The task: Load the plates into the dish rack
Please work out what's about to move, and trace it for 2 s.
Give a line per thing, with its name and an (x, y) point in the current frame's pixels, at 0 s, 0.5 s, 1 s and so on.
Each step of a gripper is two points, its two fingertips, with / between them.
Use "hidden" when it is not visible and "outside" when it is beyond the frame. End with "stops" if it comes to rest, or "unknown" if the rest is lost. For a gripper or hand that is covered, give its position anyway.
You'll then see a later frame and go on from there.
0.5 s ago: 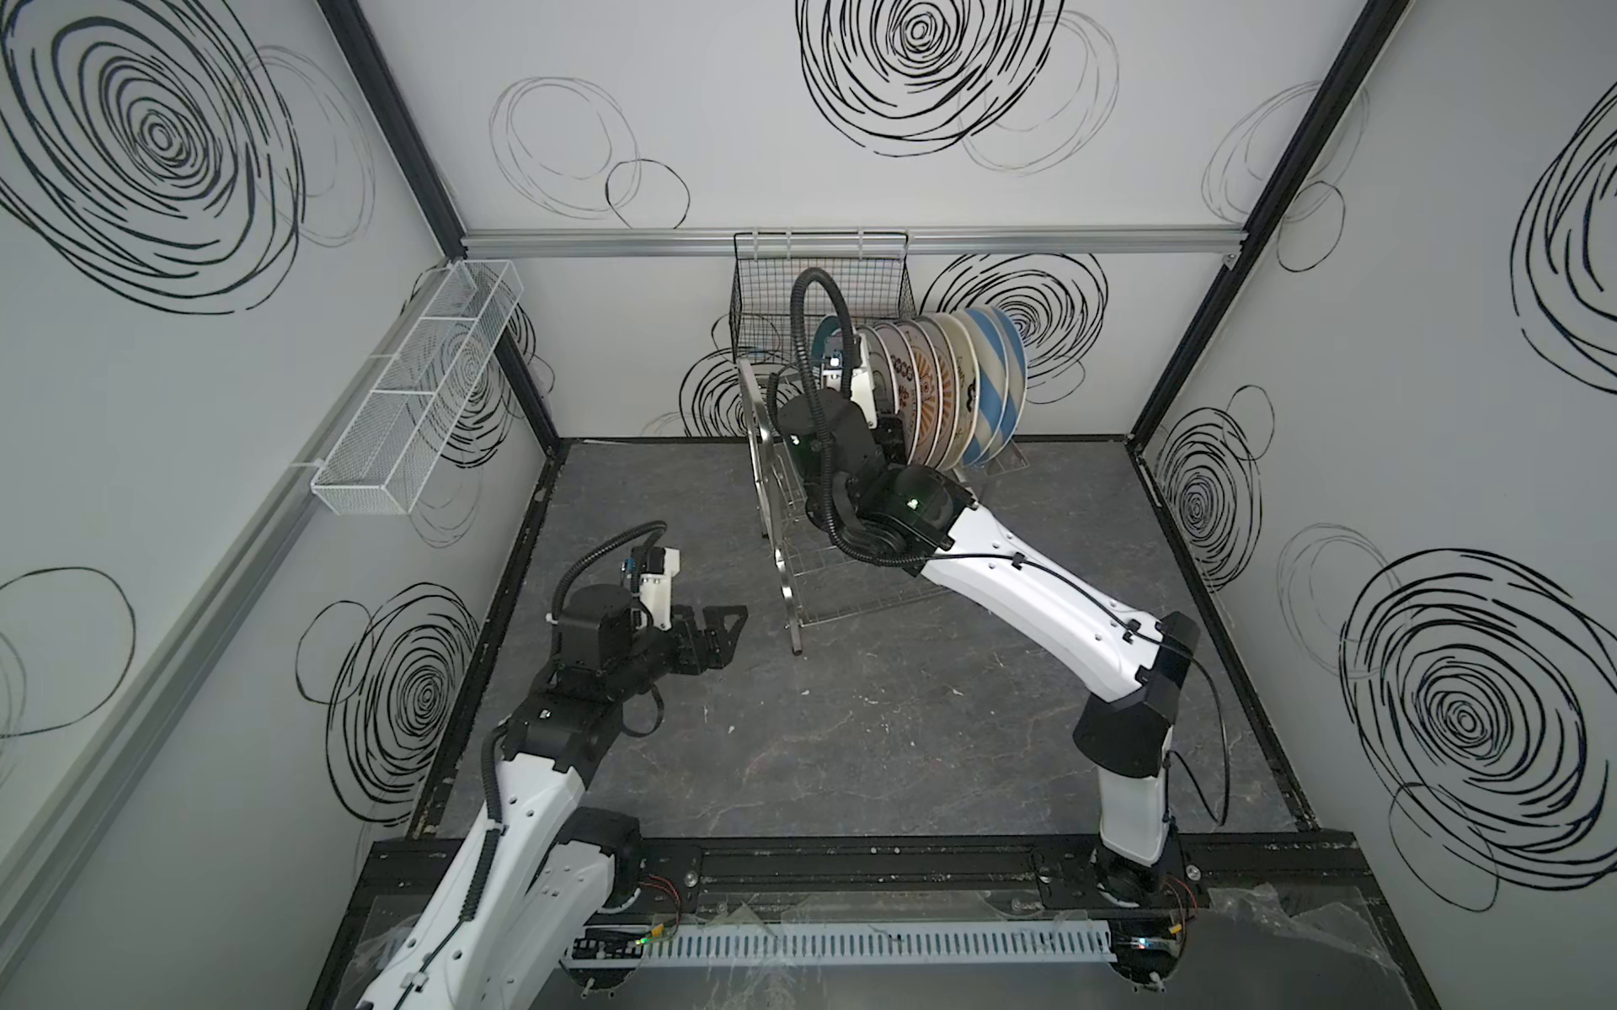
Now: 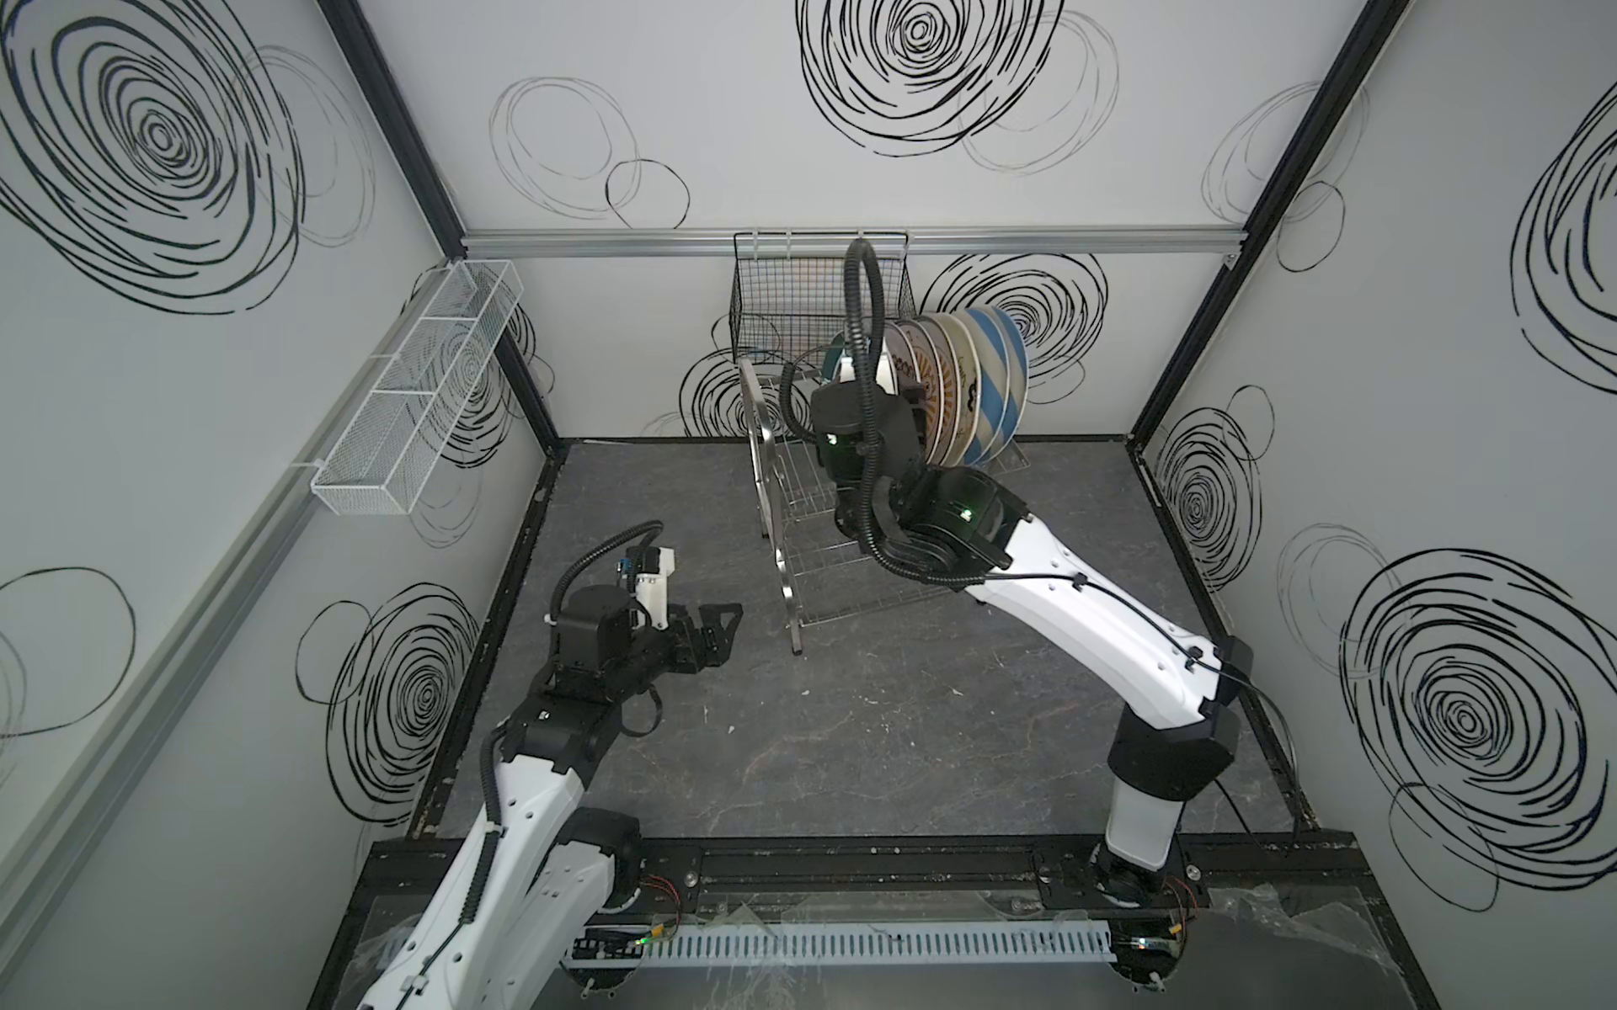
robot's left gripper: (686, 610)/(740, 609) (639, 600)/(698, 581) (595, 613)/(658, 592) (618, 589)/(682, 582) (614, 582)/(678, 574)
robot's right gripper: (847, 377)/(906, 374) (1015, 473)/(1101, 481) (1107, 608)/(1176, 639) (1076, 573)/(1143, 594) (1070, 574)/(1136, 591)

